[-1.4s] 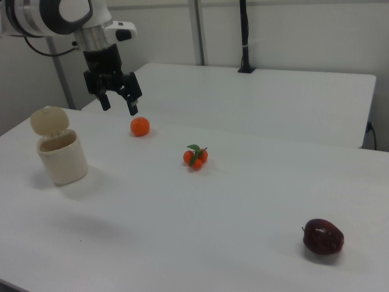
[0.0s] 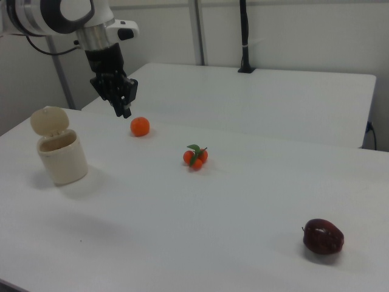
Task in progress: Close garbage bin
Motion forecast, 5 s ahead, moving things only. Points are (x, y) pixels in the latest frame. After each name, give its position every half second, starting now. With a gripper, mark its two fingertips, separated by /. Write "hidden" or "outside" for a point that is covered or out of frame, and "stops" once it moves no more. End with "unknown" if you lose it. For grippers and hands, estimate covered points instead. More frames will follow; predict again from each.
cream garbage bin lid: (50, 122) (50, 122) (50, 122) (50, 122) (50, 122) (50, 122) (50, 123) (52, 128) (55, 134) (56, 138) (57, 141)
gripper: (130, 116)/(121, 115) (124, 116)/(124, 115) (100, 95)/(100, 95) (63, 85)/(63, 85) (49, 88)/(49, 88) (41, 97)/(41, 97) (44, 105)/(44, 105) (49, 119)/(49, 119) (54, 131)/(54, 131) (58, 142)/(57, 142) (59, 145)/(59, 145)

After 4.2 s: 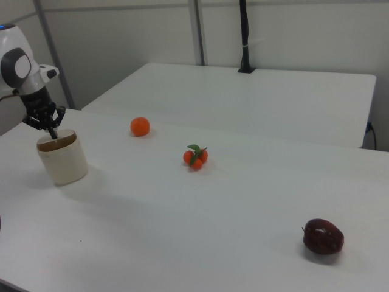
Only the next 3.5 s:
gripper: (56, 136)/(56, 136) (59, 145)/(58, 145) (59, 146)/(59, 146) (59, 146)/(59, 146) (63, 143)/(63, 143) (89, 127)/(88, 127) (122, 123)/(122, 123) (128, 123)/(126, 123)

